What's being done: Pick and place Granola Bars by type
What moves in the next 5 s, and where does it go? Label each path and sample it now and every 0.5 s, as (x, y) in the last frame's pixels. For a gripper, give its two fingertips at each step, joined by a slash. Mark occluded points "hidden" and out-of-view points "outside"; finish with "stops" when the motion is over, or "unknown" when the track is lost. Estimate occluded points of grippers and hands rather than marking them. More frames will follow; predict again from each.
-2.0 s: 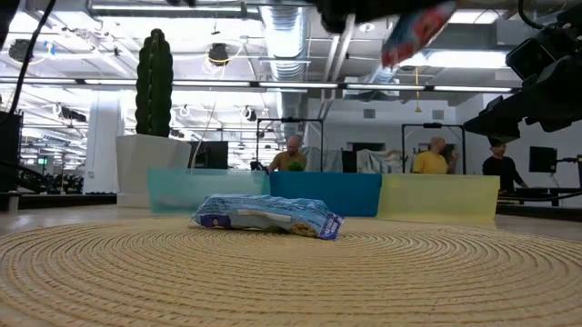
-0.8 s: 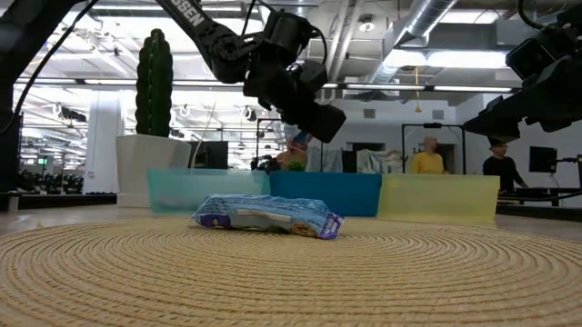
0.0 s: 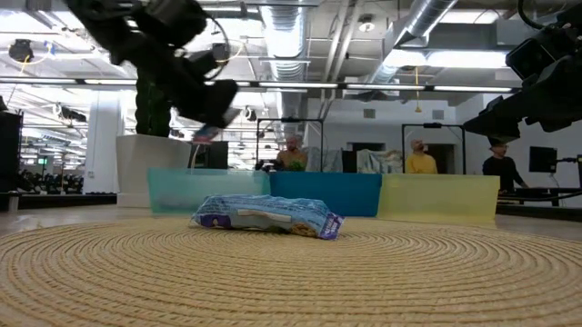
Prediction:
red and blue granola bar: (215, 126) (201, 125) (199, 160) hidden hidden hidden hidden hidden hidden hidden hidden
robot's left gripper: (223, 127)/(225, 127) (205, 127)/(208, 127) (208, 160)/(211, 159) (208, 164)/(218, 162) (213, 161)/(224, 158) (250, 123)/(258, 118) (271, 90)/(270, 85) (257, 55)/(241, 43) (251, 70)/(234, 58) (256, 120)/(235, 111) (270, 170)/(247, 171)

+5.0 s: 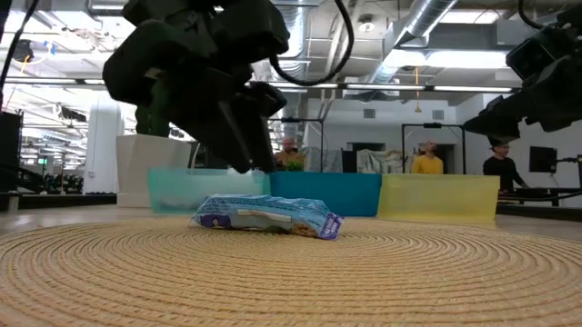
blue and purple granola bar: (268, 215) (268, 215) (269, 215) (294, 196) (349, 94) (389, 14) (367, 65) (306, 119) (296, 150) hidden hidden
robot's left gripper: (270, 170)/(247, 171) (256, 220)/(221, 230) (252, 225)/(233, 232) (255, 224)/(247, 226) (386, 99)/(384, 97) outside (373, 72)/(378, 70) (321, 124)/(326, 124) (301, 161)/(306, 160) (296, 176)/(302, 174) (297, 176)/(309, 173)

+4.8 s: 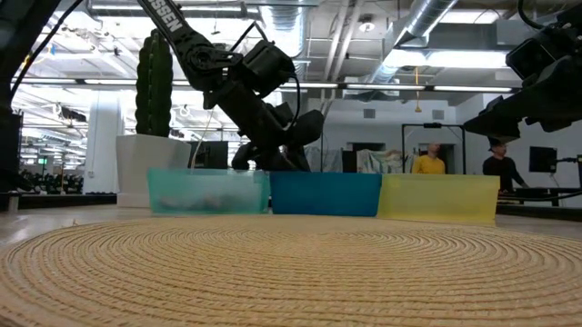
robot's left gripper: (297, 178)/(307, 174) (318, 156)/(328, 152) (379, 108)/(382, 108) (341, 148)/(337, 150) (205, 169)/(193, 170) (160, 167)/(146, 168) (161, 135)/(148, 135) (146, 144)/(133, 142) (140, 129)/(125, 123) (142, 83)/(127, 73) (142, 83)/(127, 74)

